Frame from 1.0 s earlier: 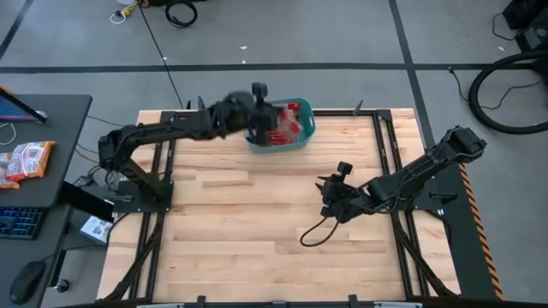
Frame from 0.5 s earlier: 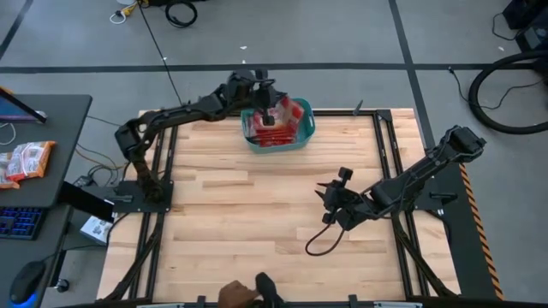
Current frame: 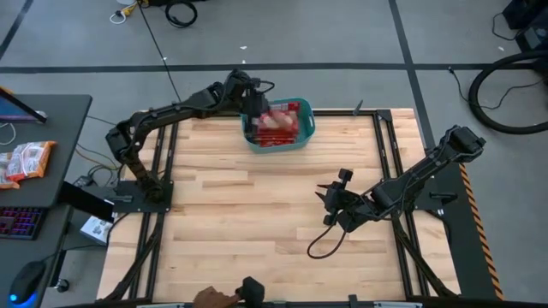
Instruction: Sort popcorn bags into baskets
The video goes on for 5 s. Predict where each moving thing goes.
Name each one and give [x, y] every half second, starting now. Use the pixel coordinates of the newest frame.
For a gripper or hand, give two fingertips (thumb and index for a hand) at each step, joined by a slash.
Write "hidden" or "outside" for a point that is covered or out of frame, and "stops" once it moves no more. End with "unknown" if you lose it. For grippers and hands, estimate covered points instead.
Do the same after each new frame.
hand on the left: [235, 305]/[241, 296] [220, 305]/[226, 296] [209, 305]/[214, 297] outside outside outside outside outside outside outside [2, 288]/[17, 284]
robot's left gripper: [272, 107]/[272, 108] [253, 106]/[254, 106] [247, 107]/[248, 113] [261, 131]/[262, 135] [252, 143]/[253, 145] [233, 138]/[234, 141] [214, 147]/[214, 149] [208, 159]/[208, 159] stops
robot's right gripper: [316, 192]/[318, 186] [315, 192]/[317, 186] [316, 190]/[318, 184] [323, 183]/[326, 178] [322, 179]/[324, 173] [335, 155]/[337, 150] [347, 152]/[349, 147] [354, 143]/[357, 139] stops

